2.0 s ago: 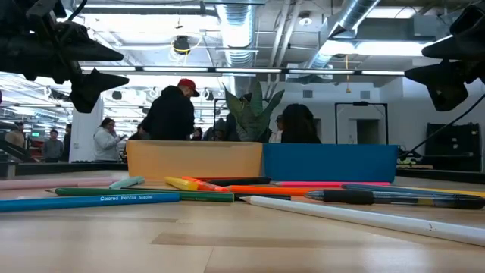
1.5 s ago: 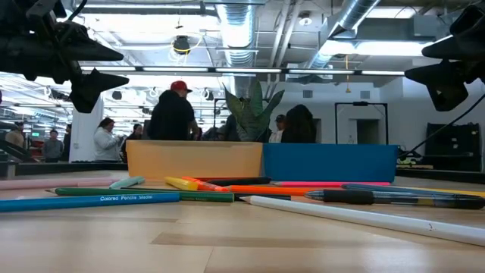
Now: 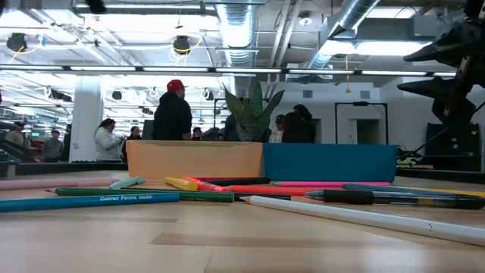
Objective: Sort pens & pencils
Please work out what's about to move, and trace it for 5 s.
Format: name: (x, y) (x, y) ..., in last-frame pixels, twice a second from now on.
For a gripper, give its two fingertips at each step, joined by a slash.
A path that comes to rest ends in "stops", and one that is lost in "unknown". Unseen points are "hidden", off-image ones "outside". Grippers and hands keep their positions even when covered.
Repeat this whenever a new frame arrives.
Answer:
pale pink pen: (58, 184) (58, 184) (58, 184) (58, 184) (58, 182) (75, 152) (136, 58) (164, 84) (192, 110) hidden hidden
robot's left gripper: outside (107, 39)/(116, 19) (59, 142)/(67, 137) (46, 176)/(48, 185) (27, 197)/(26, 198) (54, 165)/(54, 165) (168, 32)/(169, 31) (204, 18)/(205, 17) (203, 106)/(203, 106) (187, 162)/(187, 162) (184, 170)/(183, 171)

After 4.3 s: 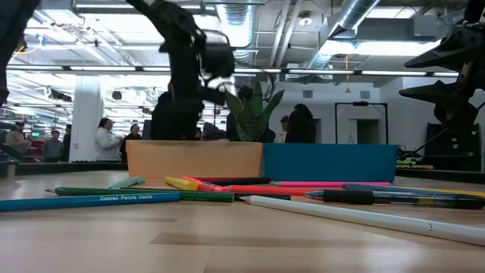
mint green pen: (127, 183) (127, 183) (127, 183) (127, 183) (127, 183) (127, 183) (127, 183) (125, 183) (121, 183) (126, 179) (158, 129)
robot's left gripper: (192, 147)/(192, 147) (183, 170)/(183, 171) (181, 164)/(181, 166) (198, 78)/(208, 72) (158, 47)/(178, 42) (124, 107)/(151, 110) (108, 162)/(139, 164) (98, 183)/(129, 185) (109, 191)/(123, 191) (115, 191)/(116, 191) (154, 149)/(155, 149)

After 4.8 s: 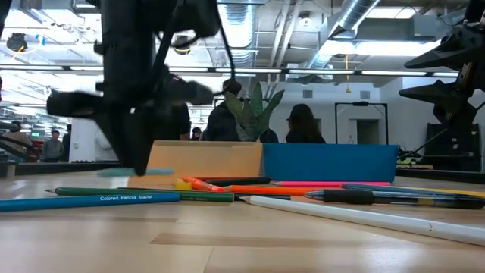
mint green pen: (136, 172) (192, 65) hidden hidden hidden hidden hidden hidden hidden hidden hidden
robot's left gripper: (135, 175)/(136, 175) (198, 73)/(200, 72) outside outside outside (225, 33)/(226, 32) (211, 107)/(212, 106) (196, 154)/(196, 154) (190, 176)/(190, 176) (190, 154)/(192, 154) (230, 61)/(237, 55)

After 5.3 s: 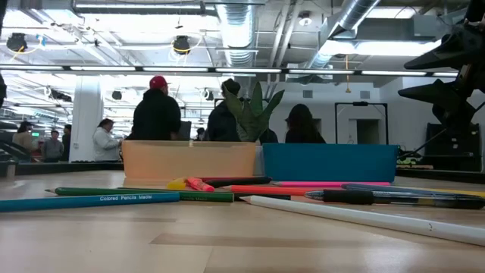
red-orange pen: (199, 184) (199, 184) (199, 184) (199, 184) (199, 184) (199, 184) (199, 184) (203, 184) (208, 184) stops
robot's left gripper: outside outside (178, 4)/outside (177, 70)/(199, 70) (167, 108)/(191, 110) (158, 168)/(184, 169) (161, 173)/(186, 174) (164, 188)/(186, 188) (170, 191)/(174, 192) (177, 173)/(180, 173) (227, 14)/(230, 10)

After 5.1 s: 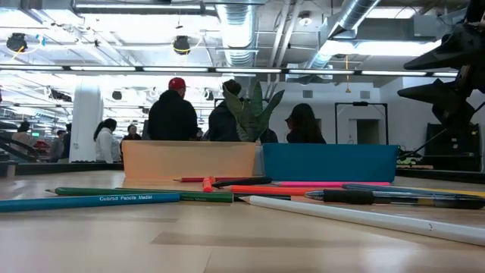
yellow pen: hidden hidden hidden hidden (189, 89) (191, 134) hidden hidden hidden hidden hidden
robot's left gripper: outside outside outside outside (192, 75)/(194, 74) (187, 138)/(188, 138) (179, 163)/(179, 164) (184, 165)/(184, 166) (183, 165)/(184, 166) (191, 140)/(193, 140) (225, 70)/(228, 67)

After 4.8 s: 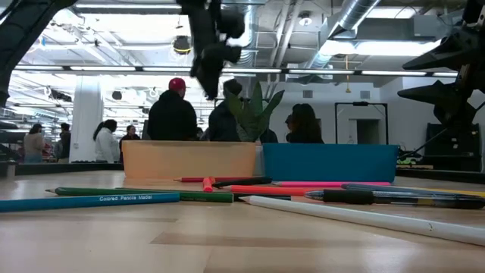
robot's left gripper: (212, 100)/(214, 98) (233, 35)/(236, 31) (229, 10)/(238, 3) (205, 33)/(220, 30) (198, 125)/(217, 122) (187, 166)/(208, 163) (193, 189)/(215, 186) (196, 189)/(199, 189) (204, 176)/(206, 176) (258, 40)/(260, 38) outside

